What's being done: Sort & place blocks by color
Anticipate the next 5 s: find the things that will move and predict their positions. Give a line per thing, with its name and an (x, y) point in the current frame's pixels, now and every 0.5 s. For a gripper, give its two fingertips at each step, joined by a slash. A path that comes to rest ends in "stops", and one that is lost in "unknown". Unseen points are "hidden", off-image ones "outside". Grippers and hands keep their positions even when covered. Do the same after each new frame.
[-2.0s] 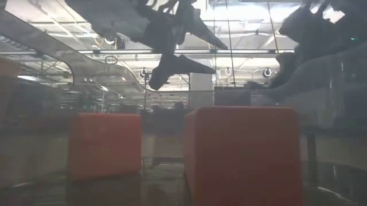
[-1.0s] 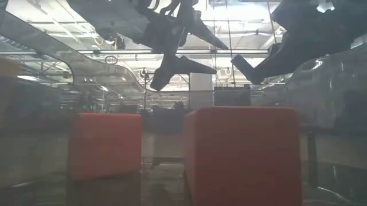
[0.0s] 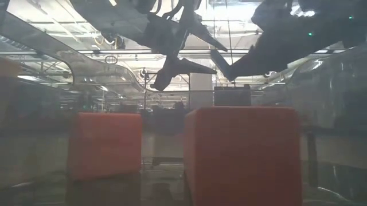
blue rectangular block: (221, 64) (210, 75) (212, 74) (215, 72) (86, 24) hidden hidden hidden hidden hidden hidden
robot's left gripper: (216, 71)/(226, 50) (213, 76)/(217, 69) (211, 80)/(214, 75) (210, 79)/(213, 73) (147, 6)/outside outside outside outside (51, 56)/(65, 28) (105, 73)/(112, 54) (109, 74)/(113, 56)
robot's right gripper: (223, 81)/(223, 83) (213, 89)/(213, 89) (218, 94)/(217, 94) (244, 88)/(241, 93) (234, 93)/(233, 99) (214, 91)/(220, 103) (218, 107)/(224, 114) (223, 115)/(223, 114) (215, 108)/(225, 121) (204, 110)/(217, 126) (197, 131)/(214, 140)

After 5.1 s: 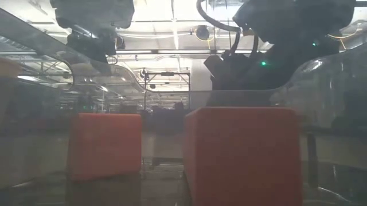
robot's left gripper: (108, 74)/(112, 56) (103, 77)/(106, 59) (102, 75)/(105, 57) (105, 75)/(113, 57) (108, 76)/(117, 59) (110, 76)/(121, 60) (111, 76)/(122, 60) (124, 70)/(136, 53) stops
robot's right gripper: (197, 130)/(214, 139) (199, 134)/(208, 131) (205, 145)/(199, 128) (200, 145)/(193, 128) (204, 152)/(195, 141) (214, 160)/(207, 153) (205, 153)/(205, 152) (200, 148)/(201, 149) (200, 148)/(201, 149) (202, 131)/(202, 131) (191, 123)/(187, 117)

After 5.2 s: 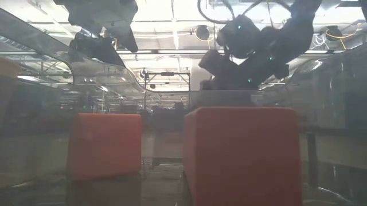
small blue block: (177, 122) (177, 122) (177, 122) (178, 107) (181, 81) (180, 80) (177, 72) (174, 64) (165, 65) (127, 40) hidden
robot's left gripper: (125, 70)/(135, 53) (125, 70)/(135, 53) (125, 70)/(135, 53) (129, 70)/(140, 54) (161, 67)/(174, 51) (167, 76)/(182, 60) (171, 74)/(186, 58) (178, 66)/(184, 59) (174, 71)/(180, 64) (148, 60)/(154, 52) outside
robot's right gripper: (187, 130)/(184, 123) (184, 139)/(181, 133) (185, 143)/(183, 139) (183, 137)/(183, 137) (178, 93)/(176, 92) (176, 90)/(175, 88) (170, 68)/(169, 67) (169, 64)/(168, 62) (172, 75)/(173, 72) (184, 102)/(187, 104) (179, 92)/(187, 104)

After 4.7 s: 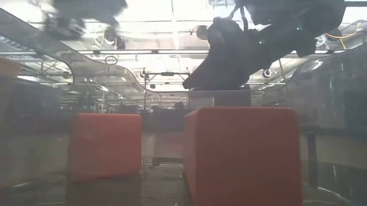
flat red block: (173, 138) (173, 138) (173, 138) (173, 138) (173, 138) (173, 138) (173, 138) (173, 137) (174, 136) (178, 121) (190, 69)
robot's left gripper: (123, 29)/(129, 16) outside outside outside outside (68, 38)/(74, 24) (87, 46)/(93, 34) (88, 47)/(94, 34) (88, 46)/(94, 34) (88, 47)/(93, 34) (111, 55)/(116, 44)
robot's right gripper: (181, 96)/(187, 104) (178, 88)/(185, 101) (178, 87)/(185, 100) (179, 91)/(186, 102) (172, 120)/(176, 119) (168, 136)/(173, 135) (168, 138)/(172, 137) (170, 147)/(173, 144) (160, 152)/(164, 150) (163, 140)/(165, 140) (175, 59)/(173, 67)

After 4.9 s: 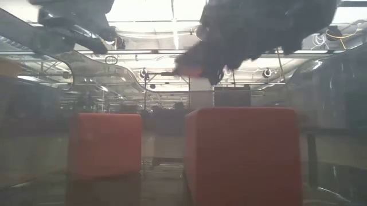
flat red block: (190, 69) hidden hidden hidden (275, 74) (351, 167) stops
red cube: (243, 159) (243, 159) (243, 159) (243, 159) (229, 159) (209, 159) stops
robot's left gripper: (105, 52)/(110, 41) (131, 64)/(135, 56) (135, 67)/(139, 60) (132, 66)/(135, 59) (132, 66)/(134, 59) (124, 26)/(124, 17) (99, 7)/(99, 1) (93, 18)/(94, 13) (88, 25)/(89, 21) (85, 51)/(85, 46) (89, 70)/(89, 65)
robot's right gripper: (172, 79)/(171, 85) outside outside outside/(159, 21) outside/(163, 53) (215, 17)/(201, 53) (243, 39)/(232, 57) (270, 56)/(258, 72) (283, 81)/(271, 94) (284, 86)/(272, 99) (284, 87)/(272, 99)

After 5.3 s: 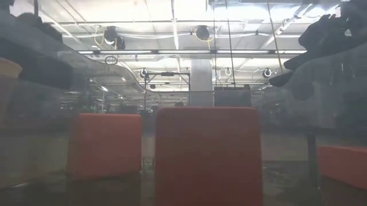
robot's left gripper: (85, 86)/(84, 80) (80, 100)/(80, 95) (79, 104)/(78, 100) stops
robot's right gripper: (284, 87)/(272, 99) (284, 87)/(272, 99) (284, 87)/(272, 99) (288, 41)/(274, 60) outside/(284, 21) outside/(290, 9) stops

